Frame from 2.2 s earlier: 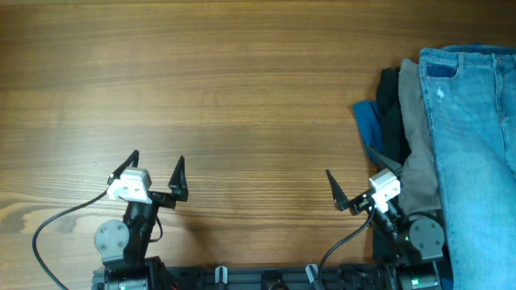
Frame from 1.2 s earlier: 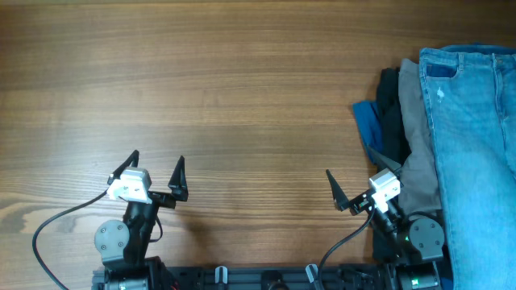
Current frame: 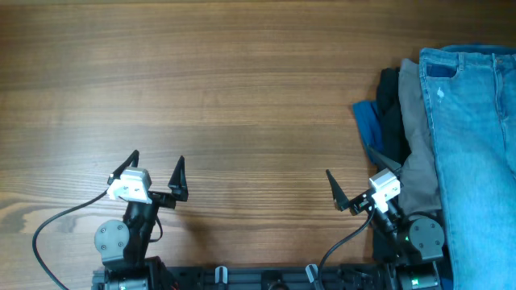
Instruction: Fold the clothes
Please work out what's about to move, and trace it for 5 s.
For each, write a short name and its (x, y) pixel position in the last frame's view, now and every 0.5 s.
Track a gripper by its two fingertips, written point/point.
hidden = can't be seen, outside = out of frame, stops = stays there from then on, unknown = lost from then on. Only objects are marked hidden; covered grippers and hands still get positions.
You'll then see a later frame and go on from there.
robot's left gripper: (138, 152)/(180, 157) (138, 152)/(180, 157) (138, 152)/(180, 157) (138, 151)/(180, 157) (138, 146)/(181, 155) (136, 145)/(178, 148) (141, 133)/(178, 127) stops
robot's right gripper: (328, 172)/(366, 147) (328, 172)/(366, 147) (328, 172)/(366, 147) (328, 172)/(366, 147) (333, 166)/(367, 147) (323, 92)/(360, 88) (413, 60)/(441, 74) (412, 87)/(431, 97) (434, 82)/(440, 86) (425, 82)/(440, 91) (432, 93)/(432, 93)

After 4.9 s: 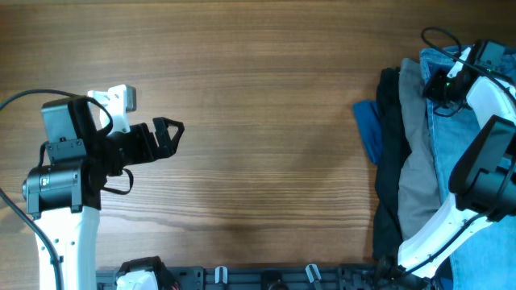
light blue jeans: (479, 176) (489, 168) (407, 149) (305, 172) (305, 172) (305, 172) (249, 173) (193, 175) (182, 176) (181, 170) (179, 165)
robot's left gripper: (144, 133)/(181, 127) (144, 132)/(181, 125) (84, 103)/(127, 89) (61, 106)/(113, 93) (200, 80)/(206, 81) (218, 105)/(218, 105) (90, 122)/(90, 122) (53, 111)/(56, 108) (157, 127)/(157, 127) (158, 114)/(159, 113) (147, 77)/(148, 77)
robot's right gripper: (430, 92)/(431, 93) (455, 70)/(455, 70) (293, 41)/(294, 41) (275, 69)/(299, 61) (342, 66)/(366, 72) (348, 68)/(373, 75) (348, 73)/(372, 80) (340, 89)/(353, 93) (332, 103)/(334, 103) (317, 109)/(317, 109) (315, 105)/(316, 105)

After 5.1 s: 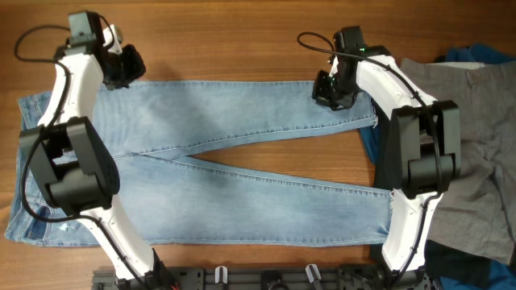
light blue jeans: (179, 164) (179, 162) (179, 162) (179, 162) (179, 162) (179, 162) (179, 162) (178, 159) (174, 154) (173, 150) (171, 150)
robot's left gripper: (141, 71)/(145, 68) (125, 77)/(144, 68) (119, 92)/(134, 85) (53, 126)/(71, 108) (34, 142)/(44, 129) (133, 137)/(139, 134) (186, 124)/(193, 123) (213, 125)/(213, 125) (179, 76)/(179, 76) (155, 77)/(165, 72) (95, 106)/(96, 106)
robot's right gripper: (318, 100)/(318, 100) (322, 72)/(322, 72) (344, 38)/(351, 41) (357, 53)/(365, 55) (350, 87)/(352, 88) (327, 169)/(328, 170) (315, 165)/(318, 166) (309, 141)/(312, 141) (305, 130)/(308, 130) (308, 125)/(315, 126) (311, 140)/(320, 142)

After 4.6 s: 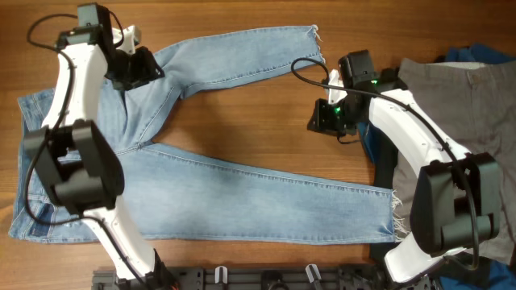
light blue jeans: (173, 150) (171, 150) (168, 150) (159, 152) (152, 152) (153, 147) stops
robot's left gripper: (149, 81)/(163, 75) (83, 121)/(83, 120) (63, 153)/(63, 153) (64, 148)/(66, 144) (108, 112)/(116, 106) (113, 111)/(122, 104) (115, 118)/(125, 110) (49, 187)/(53, 173) (30, 261)/(28, 243) (30, 270)/(28, 257) (35, 271)/(32, 260)
robot's right gripper: (309, 129)/(316, 131) (311, 139)/(320, 141) (307, 123)/(315, 125) (309, 120)/(318, 122) (323, 170)/(328, 172) (331, 140)/(331, 140) (337, 92)/(343, 95) (336, 121)/(345, 125) (337, 128)/(346, 132) (339, 130)/(348, 134) (340, 132)/(350, 136)

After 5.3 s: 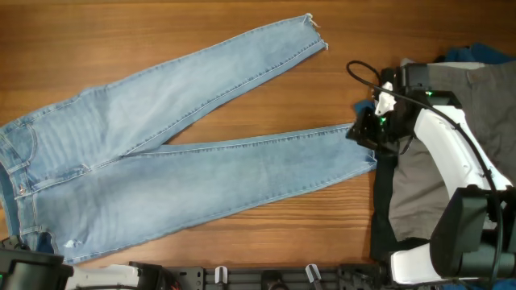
light blue jeans: (153, 145) (153, 143) (152, 143) (175, 126) (179, 118) (176, 117) (165, 128) (162, 125) (165, 121) (166, 121) (173, 125)
robot's left gripper: (34, 264)/(34, 264) (27, 257)/(27, 257) (25, 252)/(25, 252) outside outside outside outside outside outside (65, 142)/(65, 142) (116, 167)/(116, 167)
robot's right gripper: (348, 136)/(359, 142) (359, 158)/(376, 171) (353, 164)/(353, 164) (394, 107)/(394, 107) (382, 55)/(382, 55) (368, 49)/(368, 49) (331, 49)/(332, 49) (315, 28)/(316, 28) (309, 46)/(336, 59) (330, 69)/(333, 70) (271, 68)/(275, 69)

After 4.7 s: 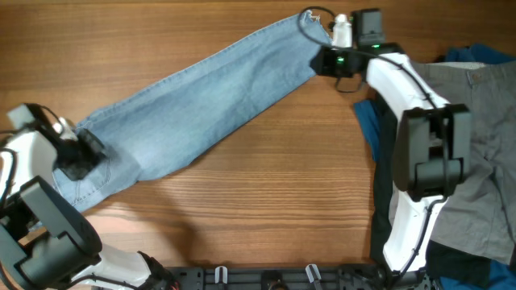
light blue jeans: (166, 121) (178, 128) (190, 135) (193, 135) (193, 135) (189, 131) (185, 127) stops
robot's left gripper: (107, 157)/(107, 157) (108, 168)/(110, 166) (82, 154)/(88, 147) (58, 162)/(61, 158) (64, 189)/(65, 186) (41, 201)/(43, 196) (40, 200)/(42, 196) stops
robot's right gripper: (306, 63)/(312, 64) (276, 88)/(276, 88) (304, 110)/(311, 112) (373, 59)/(389, 64) (358, 82)/(367, 84) (357, 75)/(358, 75) (356, 30)/(356, 30) (362, 47)/(364, 48) (356, 66)/(368, 67) (356, 69)/(365, 70) (358, 68)/(360, 68)

